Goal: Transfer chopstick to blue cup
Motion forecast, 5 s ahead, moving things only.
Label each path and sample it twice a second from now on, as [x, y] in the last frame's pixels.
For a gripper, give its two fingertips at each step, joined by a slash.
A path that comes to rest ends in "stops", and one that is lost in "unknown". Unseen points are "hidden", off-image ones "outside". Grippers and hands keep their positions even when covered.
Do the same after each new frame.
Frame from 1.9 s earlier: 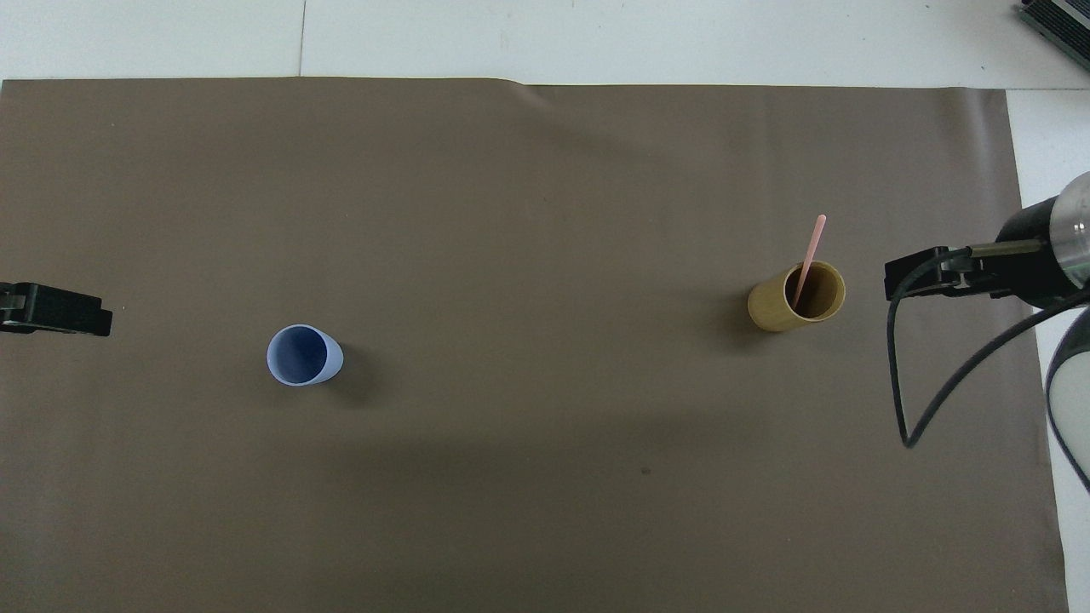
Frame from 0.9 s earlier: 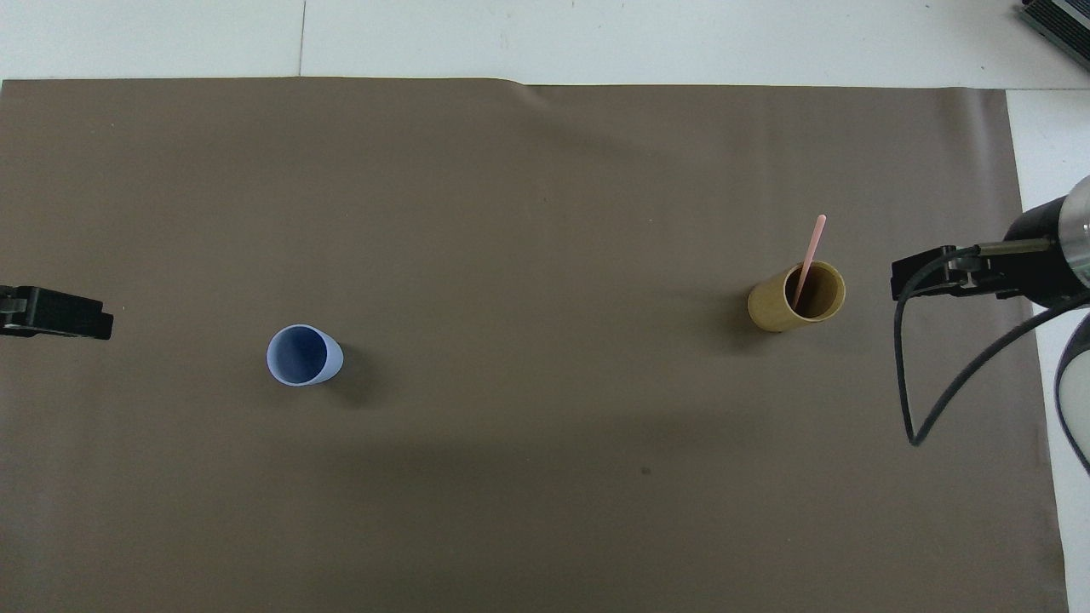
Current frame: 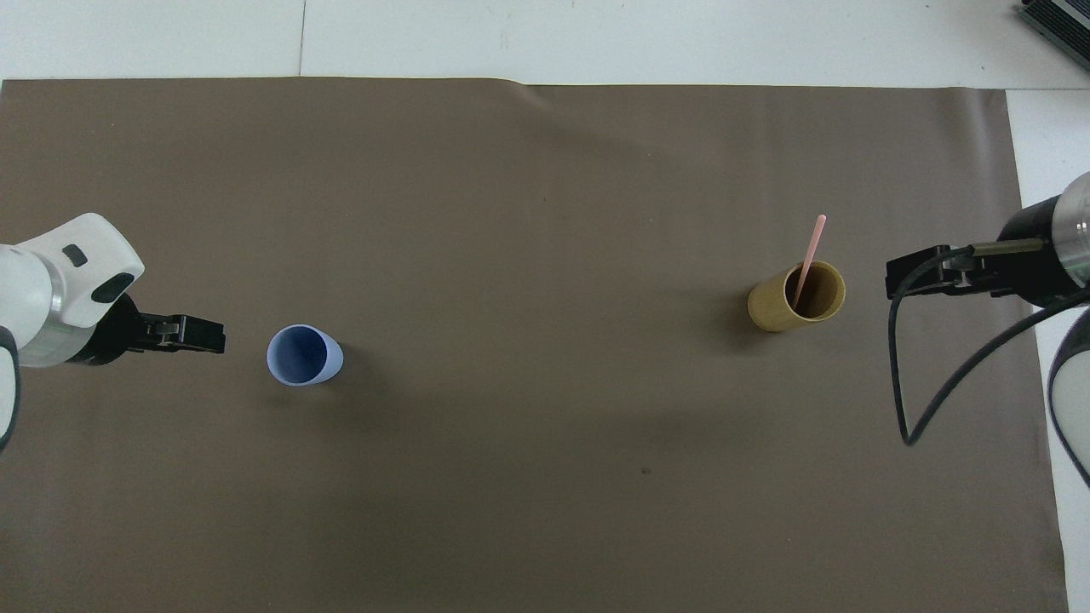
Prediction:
blue cup: [305, 356] [305, 356] [305, 356] [305, 356] [305, 340] [360, 327] [462, 341] [530, 363] [544, 371] stops
robot's left gripper: [215, 341]/[139, 341] [258, 350]/[193, 354] [280, 343]/[219, 350] [302, 347]/[258, 354] [284, 344]/[281, 344] [308, 311]/[305, 311] [438, 344]/[435, 345] [506, 360]/[503, 361] [522, 371]/[518, 372] [533, 342]/[478, 357] [383, 308]/[307, 323]
robot's right gripper: [992, 285]/[894, 287] [991, 288]/[894, 290] [990, 291]/[893, 293] [992, 294]/[894, 296] [992, 294]/[895, 296] [994, 294]/[896, 295] [993, 273]/[895, 275] [1002, 273]/[904, 273] [1003, 266]/[906, 266] [985, 231]/[892, 230] [922, 211]/[843, 226]

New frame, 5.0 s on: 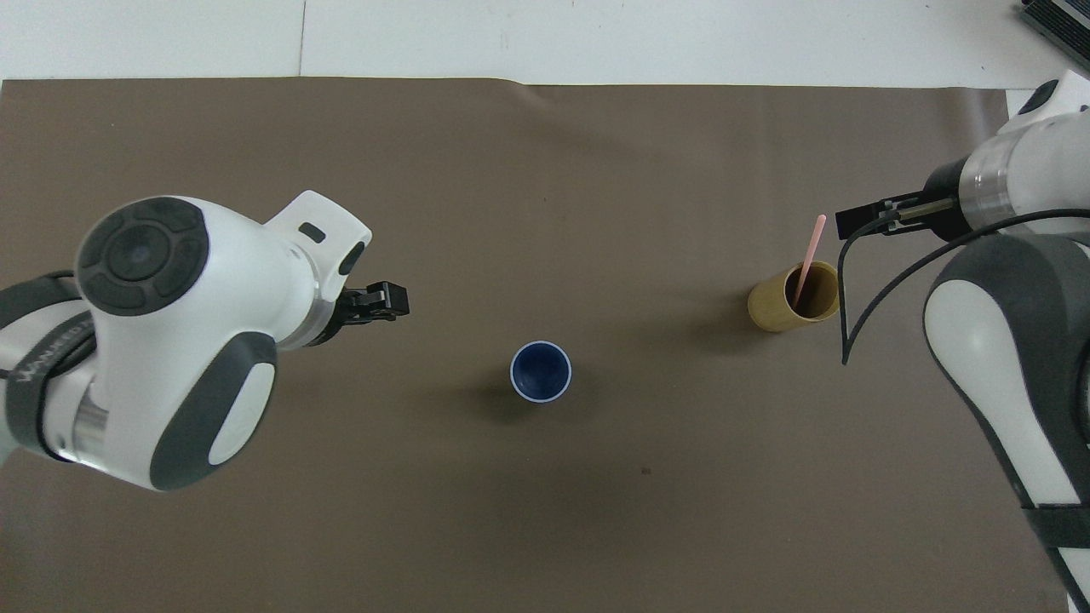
pink chopstick: [807, 266] [807, 266] [807, 266] [807, 267] [838, 264] [831, 271] [701, 310] [589, 344] [545, 345] [538, 338] [531, 340]
robot's left gripper: [383, 308]/[307, 323] [244, 314]/[164, 324] [153, 317]/[71, 319] [93, 296]/outside [92, 293]/outside [96, 298]/outside stops
robot's right gripper: [922, 211]/[843, 226] [856, 201]/[791, 219] [832, 215]/[798, 224] [822, 217]/[816, 219] [872, 191]/[865, 194] [882, 207]/[875, 210] [729, 241]/[721, 243] [595, 278]/[588, 281] [529, 292]/[522, 296] [539, 300]/[530, 309] [563, 287]/[519, 326]

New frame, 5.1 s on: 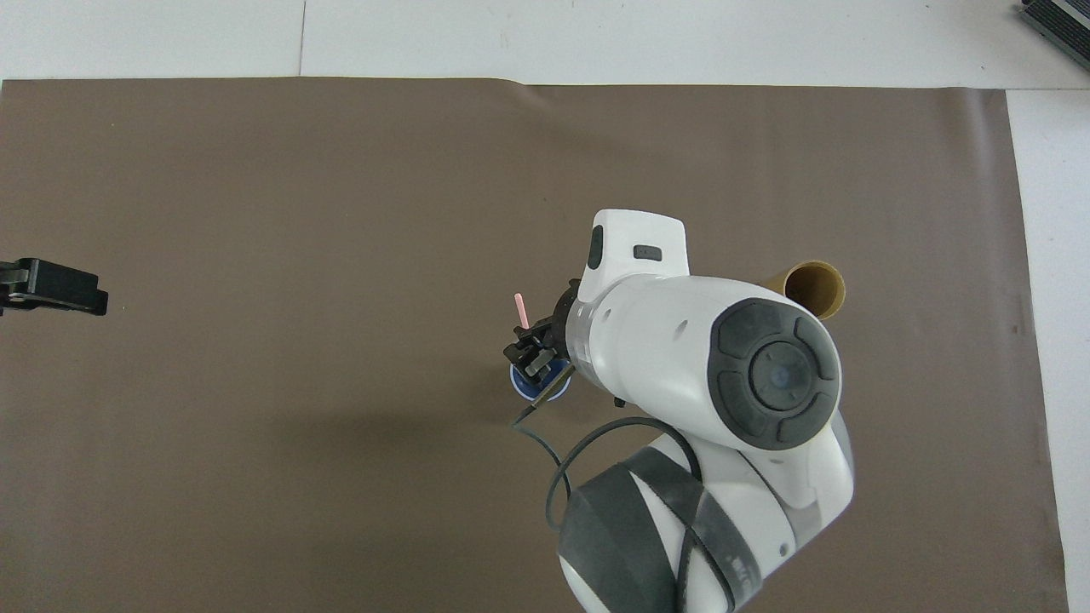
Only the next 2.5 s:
robot's right gripper: [575, 289]/[525, 333] [772, 297]/[689, 335] [906, 293]/[806, 293] [941, 337]/[841, 330] [961, 314]/[862, 305] [965, 300]/[867, 291]

